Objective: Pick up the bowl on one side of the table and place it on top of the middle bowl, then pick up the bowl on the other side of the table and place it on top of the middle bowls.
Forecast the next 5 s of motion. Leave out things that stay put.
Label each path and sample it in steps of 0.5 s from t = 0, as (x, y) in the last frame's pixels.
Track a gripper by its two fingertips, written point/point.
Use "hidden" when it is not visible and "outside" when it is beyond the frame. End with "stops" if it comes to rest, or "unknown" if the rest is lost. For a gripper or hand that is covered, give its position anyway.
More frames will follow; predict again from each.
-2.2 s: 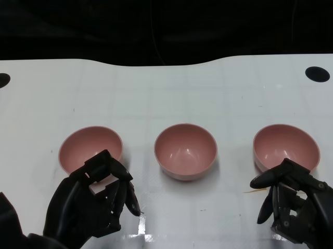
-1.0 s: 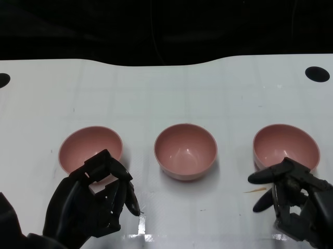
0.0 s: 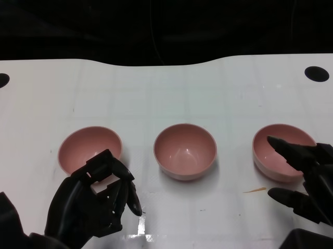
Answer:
pink bowl: (286, 153) (282, 146) (279, 140) (275, 134) (237, 137) (200, 140) (190, 141) (188, 140) stops
left gripper: (129, 182)/(134, 179) (130, 182)/(134, 180) (130, 182)/(135, 180) (131, 183)/(135, 181) (132, 183)/(136, 181) (132, 184)/(138, 181) (133, 184)/(138, 181) (134, 184)/(139, 181) (134, 183)/(139, 180) (136, 182)/(141, 156) (128, 179)/(132, 126)
right gripper: (268, 192)/(267, 138) (264, 182)/(265, 139) (260, 172)/(263, 141) (255, 162)/(261, 142) (227, 168)/(227, 148) (198, 173)/(193, 153) (193, 174)/(184, 147) (194, 173)/(180, 138) (202, 177)/(185, 139) (229, 193)/(212, 174) (249, 195)/(230, 190)

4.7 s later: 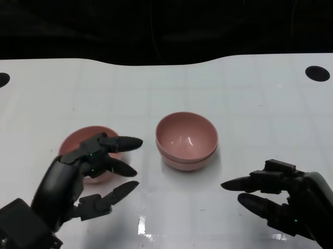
pink bowl: (91, 155) (91, 155) (91, 155) (91, 155) (86, 155) (97, 134) (133, 106) (174, 108) (185, 130) (186, 135) (187, 137)
left gripper: (138, 183)/(143, 142) (120, 177)/(125, 116) (106, 182)/(116, 126) (94, 184)/(111, 144) (88, 182)/(102, 162) (108, 163)/(112, 143) (143, 140)/(144, 118) (177, 144)/(182, 122) (177, 160)/(187, 140) (175, 161)/(186, 127) (174, 158)/(184, 105)
right gripper: (238, 197)/(221, 185) (257, 194)/(236, 194) (261, 192)/(239, 198) (261, 193)/(240, 203) (260, 195)/(240, 206) (260, 195)/(239, 207) (259, 196)/(238, 208) (258, 199)/(237, 211) (258, 200)/(237, 212) (258, 198)/(237, 211) (259, 197)/(238, 209)

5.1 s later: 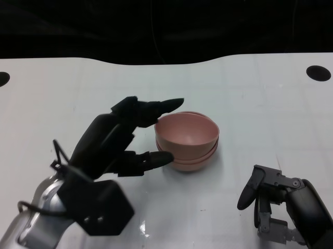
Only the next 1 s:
left gripper: (174, 157)/(184, 100) (152, 172)/(161, 150) (134, 187)/(148, 186)

